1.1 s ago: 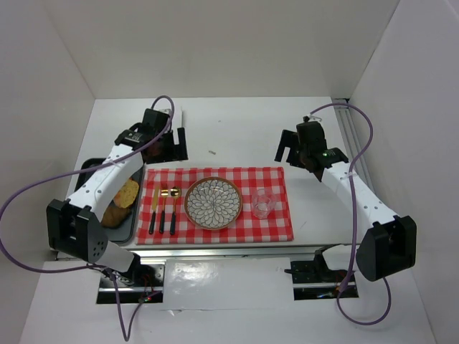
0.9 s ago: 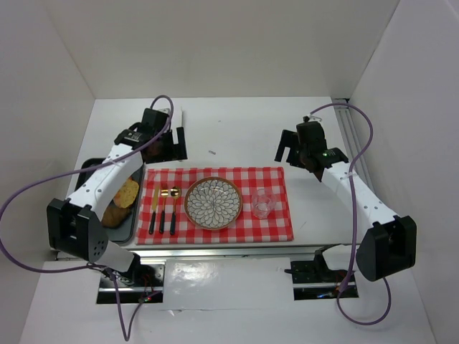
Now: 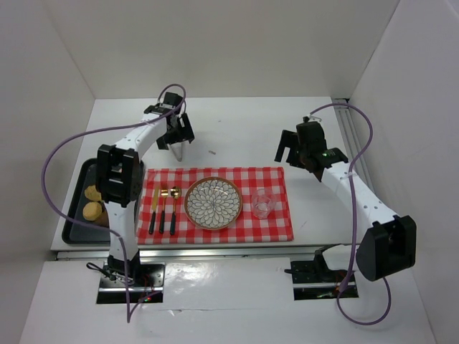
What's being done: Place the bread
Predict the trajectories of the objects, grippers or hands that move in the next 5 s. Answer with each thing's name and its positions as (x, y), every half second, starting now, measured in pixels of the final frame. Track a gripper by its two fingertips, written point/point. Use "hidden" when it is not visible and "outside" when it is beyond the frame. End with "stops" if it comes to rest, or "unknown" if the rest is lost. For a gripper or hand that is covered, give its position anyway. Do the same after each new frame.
metal tongs: (176, 135) (175, 135) (171, 135) (153, 152) (133, 171) (119, 181) (112, 189) (112, 187) (113, 187) (113, 184) (132, 178)
slice of bread: hidden hidden hidden hidden (125, 194) (126, 194) (127, 194) (126, 195) (126, 196) (125, 191) (147, 180)
robot's left gripper: (168, 148)/(188, 142) (167, 149)/(186, 142) (168, 140)/(173, 138) (148, 130)/(153, 128) (128, 182)/(141, 177) (119, 192)/(134, 184) (110, 202)/(124, 193) (115, 199)/(128, 190) (112, 201)/(127, 192) (118, 195)/(124, 191) (121, 178)/(127, 174)
robot's right gripper: (277, 156)/(302, 162) (275, 159)/(299, 165) (272, 159)/(296, 165) (272, 155)/(296, 161) (270, 156)/(293, 162) stops

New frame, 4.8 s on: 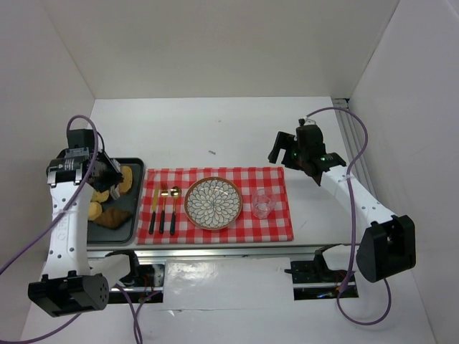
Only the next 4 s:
metal tongs: (112, 178) (165, 178) (198, 194) (202, 197) (203, 181) (203, 175) (189, 148) (171, 127) (170, 125)
slice of bread: (123, 180) (185, 179) (220, 202) (221, 206) (222, 189) stops
robot's left gripper: (114, 184)/(120, 180) (160, 176)/(166, 174) (193, 199)/(198, 199) (193, 201)/(203, 203) (191, 184)/(204, 187) (190, 179)/(203, 182) (173, 149)/(187, 148) (147, 123)/(160, 118) (154, 129)/(173, 122)
robot's right gripper: (269, 156)/(292, 163) (271, 156)/(295, 162) (279, 155)/(303, 162) (280, 157)/(305, 164) (280, 154)/(305, 161) (280, 154)/(305, 161) (279, 153)/(304, 160) (276, 149)/(299, 156) (275, 154)/(298, 160)

